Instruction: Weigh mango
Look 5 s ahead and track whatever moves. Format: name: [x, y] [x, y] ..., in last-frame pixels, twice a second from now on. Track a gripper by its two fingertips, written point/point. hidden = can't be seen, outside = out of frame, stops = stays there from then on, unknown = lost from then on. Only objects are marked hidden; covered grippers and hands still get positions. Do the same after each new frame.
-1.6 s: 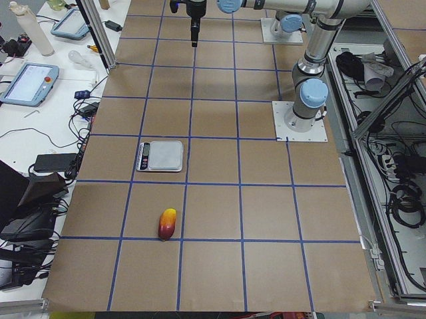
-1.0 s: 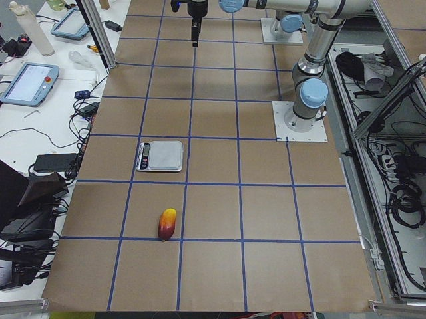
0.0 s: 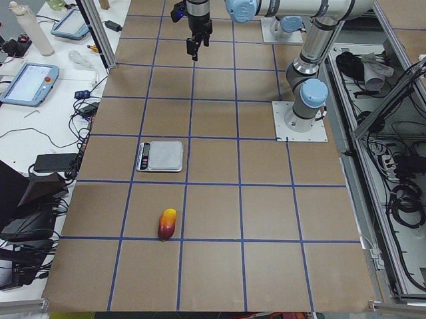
black two-finger gripper: [195, 60]/[206, 46] [197, 92]/[213, 78] [198, 123]/[219, 110] [194, 154]/[218, 143] [173, 186]/[199, 176] [156, 207]/[182, 201] [150, 216]/[176, 213] [151, 221]/[177, 219] [153, 226]/[179, 225] [153, 226]/[176, 226] [154, 225]/[173, 225]

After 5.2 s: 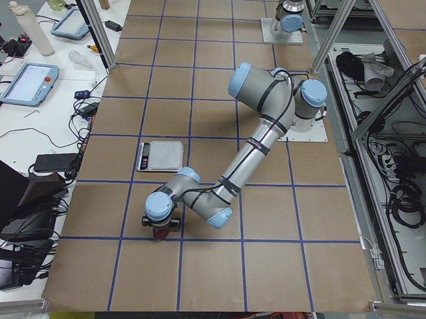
red and yellow mango: [162, 224] [163, 199] [163, 175] [162, 160] [161, 150] stops
black two-finger gripper: [154, 225]/[172, 225] [154, 200]/[172, 200] [154, 175]/[172, 175] [154, 160]/[171, 161] [153, 150]/[170, 150] [153, 146]/[173, 145] [154, 141]/[176, 140] [161, 130]/[184, 127] [176, 110]/[198, 103] [192, 90]/[212, 80] [195, 70]/[209, 57]

